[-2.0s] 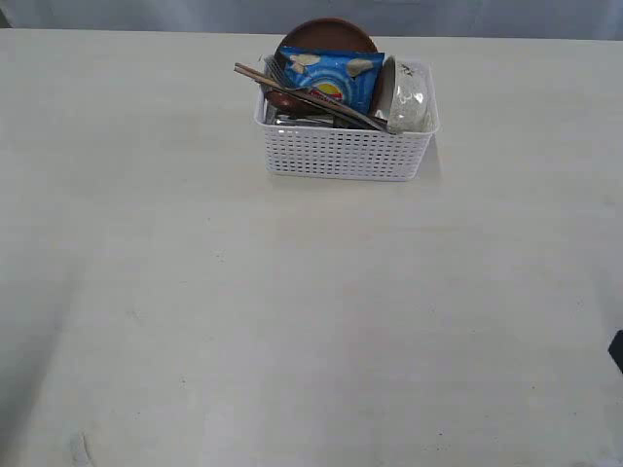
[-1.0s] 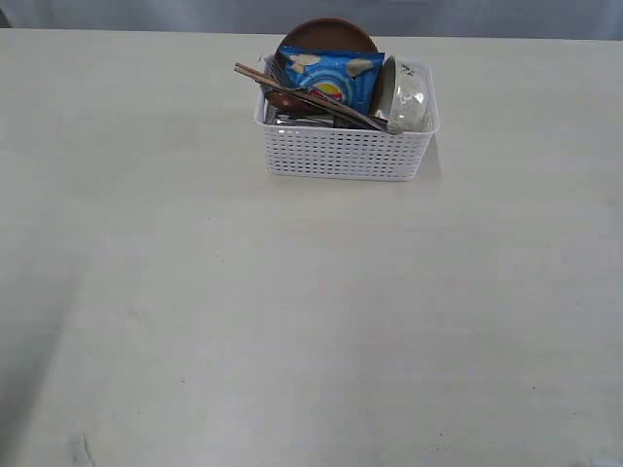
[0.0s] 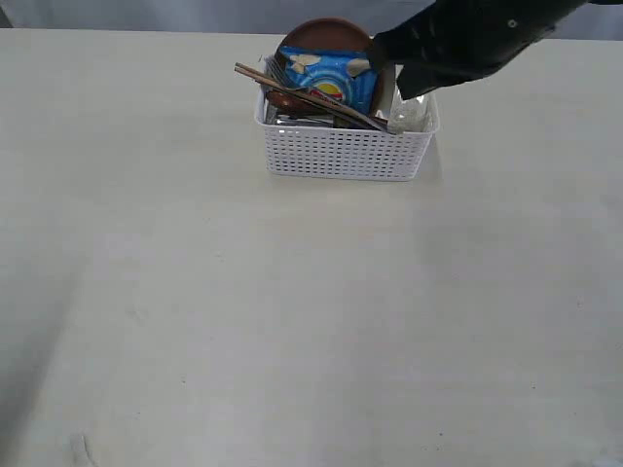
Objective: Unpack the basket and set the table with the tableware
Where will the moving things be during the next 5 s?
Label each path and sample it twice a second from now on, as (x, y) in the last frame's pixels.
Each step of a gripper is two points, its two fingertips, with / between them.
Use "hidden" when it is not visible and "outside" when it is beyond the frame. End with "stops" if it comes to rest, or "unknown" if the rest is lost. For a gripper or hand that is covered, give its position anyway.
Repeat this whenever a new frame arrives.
silver fork: (329, 100) (329, 100) (329, 100) (329, 100) (329, 100) (331, 60) (258, 100) (182, 172) (201, 202) (212, 221) (212, 221)
robot's right gripper: (404, 89)/(404, 89) (352, 39)/(352, 39) (336, 82)/(336, 82) (312, 84)/(329, 73) (310, 112)/(329, 99) (317, 68)/(320, 66) (243, 104)/(248, 103) (184, 186)/(189, 186) (201, 232)/(206, 232) (216, 221)/(220, 221) (216, 222)/(220, 222)

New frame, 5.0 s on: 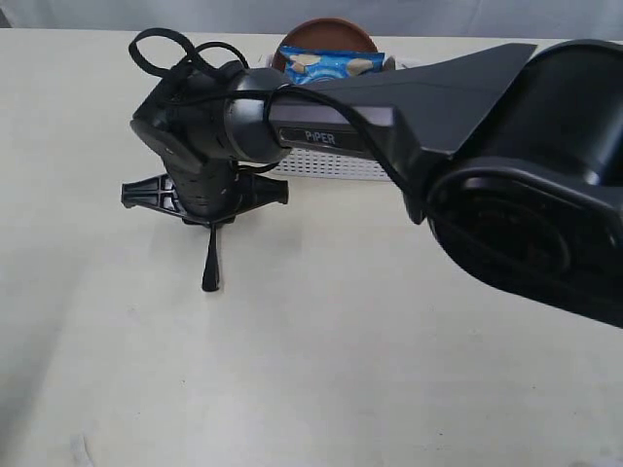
robot's right gripper: (216, 222)/(220, 222) (213, 221)/(217, 221) (212, 218)/(218, 218) (196, 218)/(229, 218) (190, 225)/(220, 227) (185, 226)/(216, 229) (224, 59)/(257, 42) (314, 32)/(339, 13) (312, 94)/(331, 79) (303, 103)/(320, 86) (300, 113)/(316, 96)

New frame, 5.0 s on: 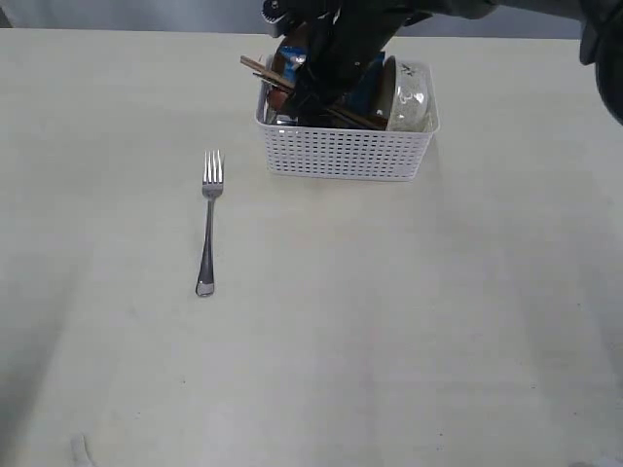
silver table knife: (320, 104) (322, 98) (336, 48) (401, 24) (458, 98) (510, 193) (515, 212) (508, 212) stops
wooden chopstick: (311, 96) (313, 89) (334, 38) (404, 14) (463, 91) (516, 190) (526, 210) (524, 210) (524, 210) (520, 209) (526, 205)
wooden chopstick: (312, 93) (315, 86) (337, 36) (407, 14) (465, 91) (517, 189) (529, 208) (531, 207) (531, 206) (525, 207) (532, 206)
robot's right gripper: (300, 113)/(316, 96) (306, 103)/(313, 97) (303, 14)/(309, 7) outside (529, 135)/(538, 136) (513, 194)/(522, 195) (508, 191)/(521, 193) (496, 180)/(534, 186) (507, 161)/(546, 166) (509, 200)/(537, 200) (524, 200)/(530, 200)

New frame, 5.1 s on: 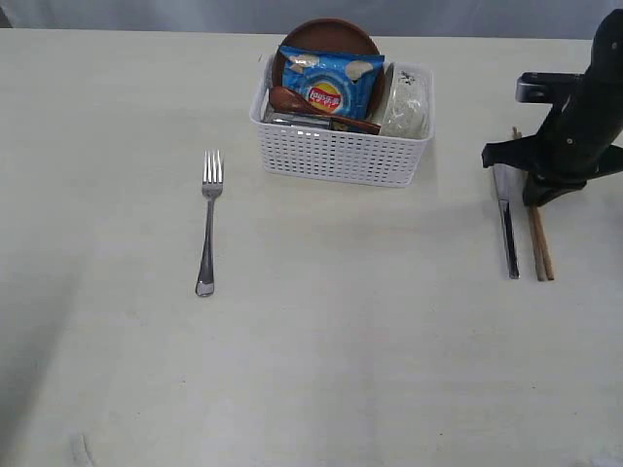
silver table knife: (505, 212) (505, 212) (505, 212) (505, 212) (505, 212) (500, 191) (435, 114) (254, 135) (167, 185) (171, 225) (172, 224)
wooden chopstick: (534, 205) (534, 205) (540, 206) (546, 207) (552, 207) (552, 207) (552, 207) (552, 207) (552, 207) (552, 207) hidden
robot's right gripper: (528, 200)/(534, 200) (530, 200)/(537, 200) (499, 172)/(534, 178) (478, 189)/(513, 192) (479, 218)/(513, 220) (494, 216)/(504, 216) (448, 106)/(459, 107) (234, 142)/(247, 143) (142, 189)/(155, 190) (164, 229)/(175, 231) (165, 229)/(175, 230)

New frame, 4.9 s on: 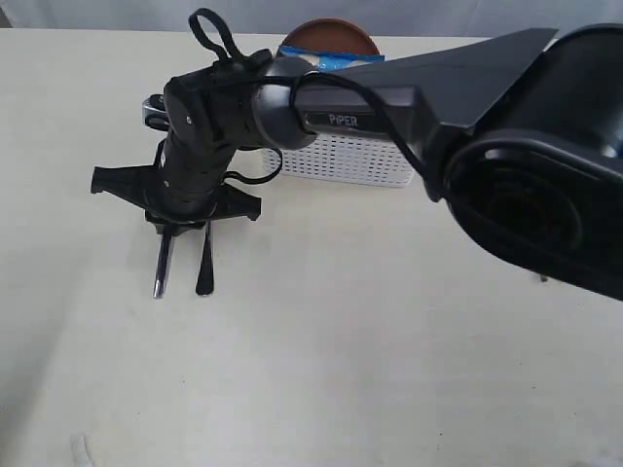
dark wooden spoon: hidden hidden hidden hidden (319, 112) (319, 112) (319, 112) (319, 112) (319, 112) (320, 111) (340, 83)
robot's right gripper: (164, 229)/(175, 230) (164, 227)/(174, 228) (163, 225)/(174, 226) (155, 219)/(181, 223) (184, 52)/(214, 41) (334, 44)/(361, 41) (325, 105)/(349, 107) (282, 52)/(309, 49) (261, 97)/(293, 91) (274, 103)/(305, 94) (271, 104)/(300, 95)

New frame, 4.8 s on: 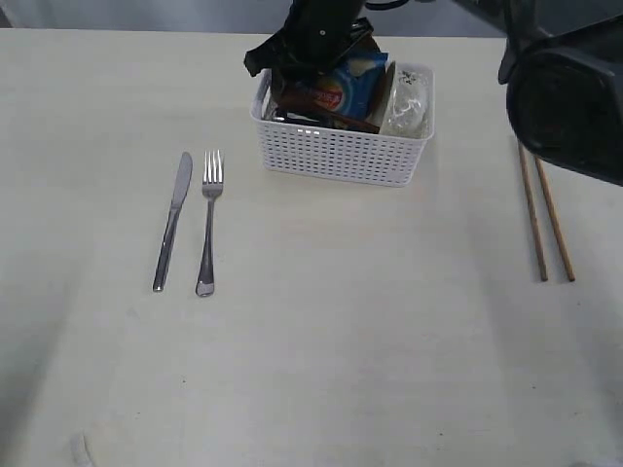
dark wooden spoon: (320, 109) (370, 45) (473, 26) (586, 118) (585, 207) (579, 211) stops
robot's right gripper: (275, 92)/(305, 81) (280, 76)/(286, 74) outside (571, 108)/(579, 109) (558, 169)/(565, 171) (540, 153)/(577, 160) outside (319, 58)/(349, 51) (357, 33)/(389, 24) (368, 32)/(393, 19) (358, 53)/(394, 31)

